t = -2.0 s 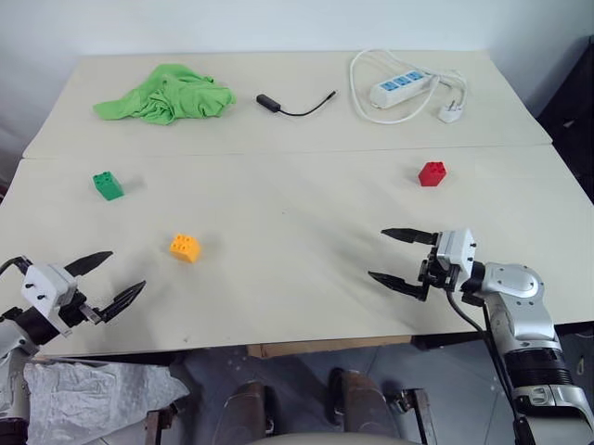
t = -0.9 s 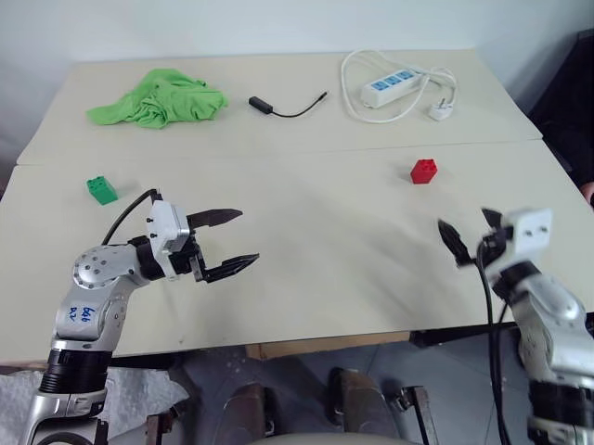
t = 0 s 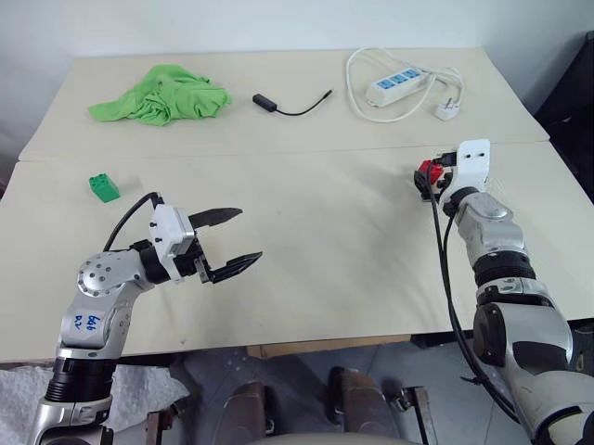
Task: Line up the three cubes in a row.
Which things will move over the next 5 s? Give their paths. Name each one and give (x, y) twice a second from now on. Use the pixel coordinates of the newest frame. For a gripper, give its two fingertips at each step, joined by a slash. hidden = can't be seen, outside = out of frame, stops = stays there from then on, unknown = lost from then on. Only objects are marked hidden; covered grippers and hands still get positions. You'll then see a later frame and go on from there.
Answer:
red cube: (430, 172) (386, 167) (340, 229) (342, 235) (356, 231) (361, 231) (363, 232) stops
green cube: (104, 187) (104, 187) (104, 187) (105, 187) (104, 187) (107, 186) (111, 185) (112, 184) (114, 182) (120, 168) (187, 179)
left gripper: (243, 210)/(263, 252) (239, 210)/(261, 252) (233, 213)/(254, 254) (230, 213)/(252, 254) (232, 214)/(251, 257) (175, 210)/(203, 240) (91, 208)/(131, 218) (64, 192)/(105, 184) (99, 179)/(124, 170) (107, 167)/(129, 162) (177, 173)/(194, 182)
right gripper: (443, 167)/(416, 172) (397, 159)/(378, 171) (340, 217)/(337, 238) (340, 222)/(340, 244) (350, 218)/(351, 245) (360, 208)/(358, 247) (373, 199)/(366, 245) (376, 194)/(367, 243) (363, 195)/(353, 244) (362, 197)/(351, 245) (388, 210)/(376, 257)

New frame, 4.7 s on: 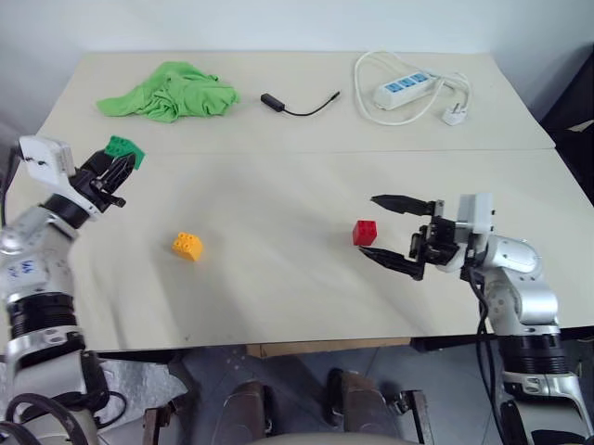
green cube: (124, 153) (228, 196) (311, 230) (306, 231) (300, 232) (304, 233) stops
yellow cube: (187, 247) (191, 246) hidden hidden (181, 249) (188, 246) (196, 242) (203, 241) (237, 237) (259, 237) (260, 235)
left gripper: (110, 150)/(135, 154) (221, 188)/(233, 201) (310, 219)/(312, 239) (249, 205)/(259, 233) (187, 192)/(206, 228) (129, 226)/(161, 254) (151, 245)/(187, 263) (192, 236)/(215, 245) (233, 229)/(243, 249) (257, 227)/(262, 249) (259, 220)/(263, 248)
right gripper: (370, 198)/(358, 248) (400, 217)/(387, 263) (424, 232)/(409, 274) (405, 228)/(393, 273) (385, 224)/(378, 271) (363, 226)/(361, 279) (355, 235)/(357, 289) (364, 243)/(361, 295) (383, 249)/(375, 297) (389, 247)/(378, 295) (389, 247)/(377, 295)

